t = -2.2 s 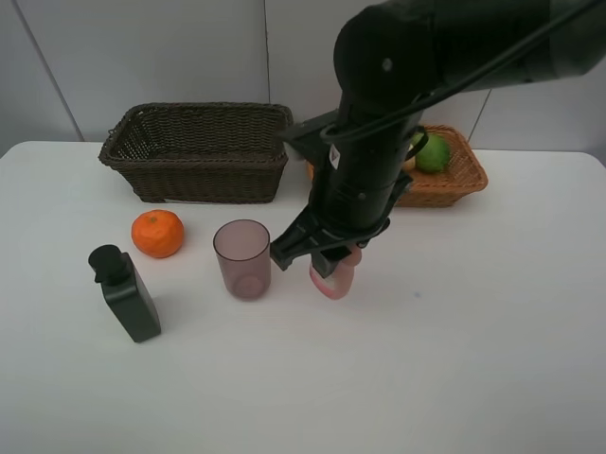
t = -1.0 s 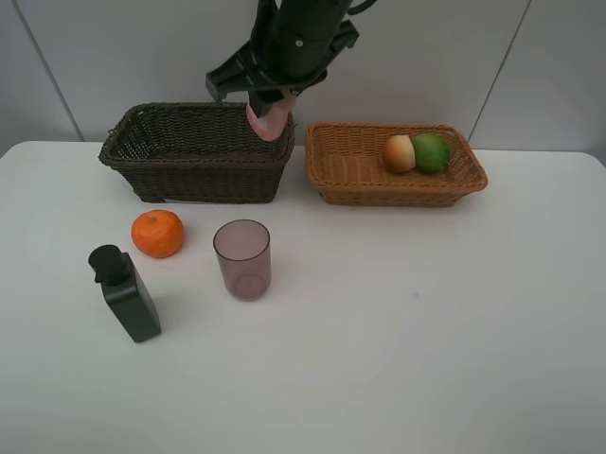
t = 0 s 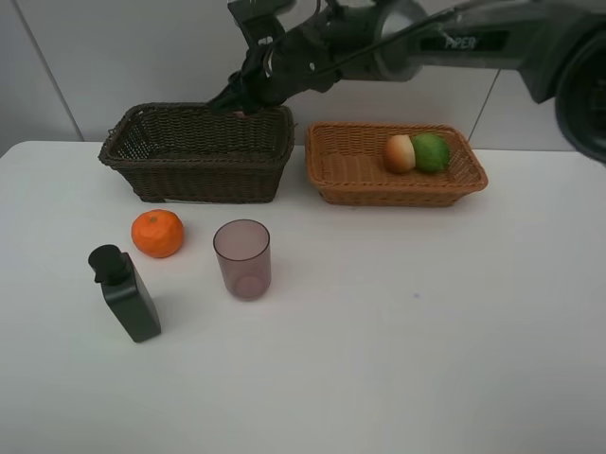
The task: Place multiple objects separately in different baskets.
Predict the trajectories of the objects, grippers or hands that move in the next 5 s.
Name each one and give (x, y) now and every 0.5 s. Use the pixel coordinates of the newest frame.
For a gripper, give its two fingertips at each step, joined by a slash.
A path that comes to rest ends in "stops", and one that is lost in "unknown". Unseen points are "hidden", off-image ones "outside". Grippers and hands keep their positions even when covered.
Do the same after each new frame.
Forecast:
small pink bottle: (242, 102) (241, 108) (242, 143) hidden hidden hidden hidden hidden hidden hidden hidden
right gripper: (237, 113)/(237, 99) (237, 120)/(234, 106) (234, 131)/(224, 103) (234, 139)/(221, 107) (236, 131)/(223, 97) (266, 125)/(250, 91) (341, 127)/(323, 101) (416, 129)/(396, 110) (530, 142)/(505, 125) outside outside

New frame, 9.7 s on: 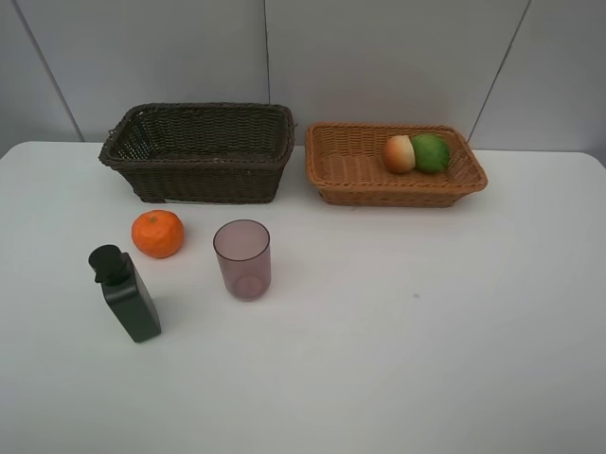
left gripper: outside outside outside outside (103, 183)/(85, 169) (152, 179)/(129, 164) (229, 184)/(199, 164) (268, 217)/(235, 189) (267, 251)/(231, 217) (270, 269)/(234, 232) (272, 279)/(236, 241)

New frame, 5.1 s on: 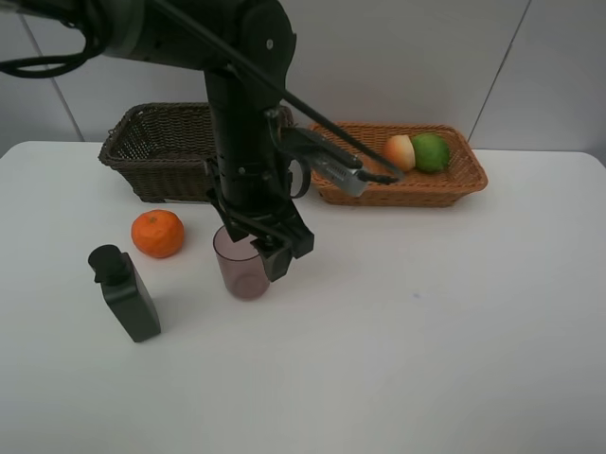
translucent purple cup: (243, 259) (243, 259) (243, 259) (243, 259) (242, 259) (244, 260) (247, 262) (248, 259) (249, 253) (236, 217) (219, 163)
left gripper: (273, 281)/(236, 242) (273, 278)/(237, 239) (272, 288)/(236, 249) (271, 300)/(237, 260) (268, 301)/(240, 267) (261, 295)/(246, 275) (257, 291)/(250, 281) (258, 289)/(251, 279) (259, 285)/(253, 274) (249, 248)/(242, 239) (232, 193)/(225, 185)

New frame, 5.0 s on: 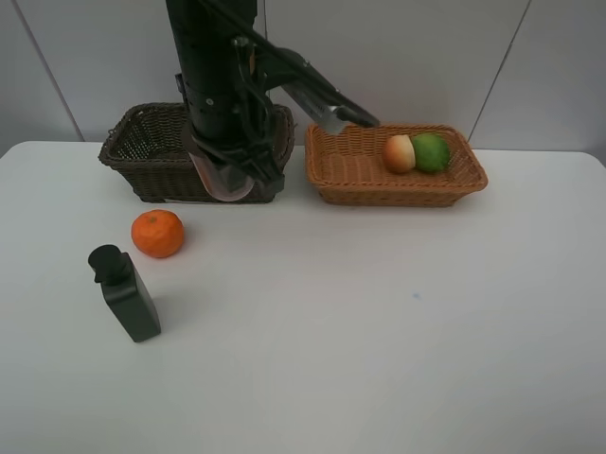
translucent purple cup: (219, 163) (167, 122) (126, 94) (125, 102) (155, 121) (165, 128) (176, 135) (182, 139) stops
left gripper: (232, 193)/(225, 185) (187, 150)/(180, 145) (150, 119)/(143, 115) (146, 125)/(140, 120) (174, 139)/(167, 134) (187, 143)/(165, 134) (200, 147)/(162, 133) (209, 130)/(163, 112) (213, 107)/(164, 86) (214, 104)/(161, 82) (217, 88)/(157, 67)

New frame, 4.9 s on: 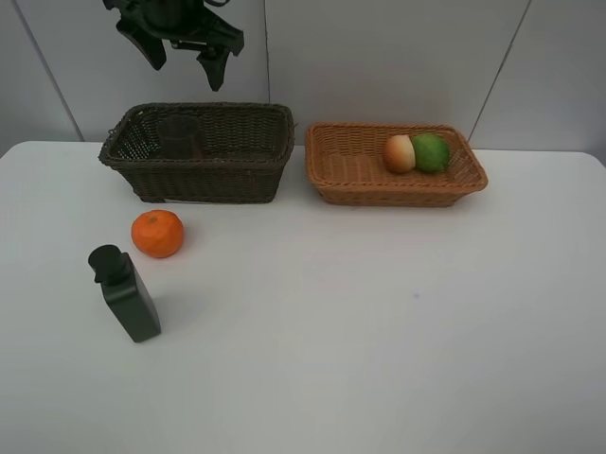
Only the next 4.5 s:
left gripper: (216, 91)/(157, 70) (221, 80)/(156, 57) (195, 128)/(117, 116) (161, 191)/(68, 193) (153, 220)/(54, 229) (143, 247)/(42, 257) (133, 264)/(30, 274) (134, 263)/(34, 274) (145, 265)/(50, 277) (155, 268)/(66, 279)

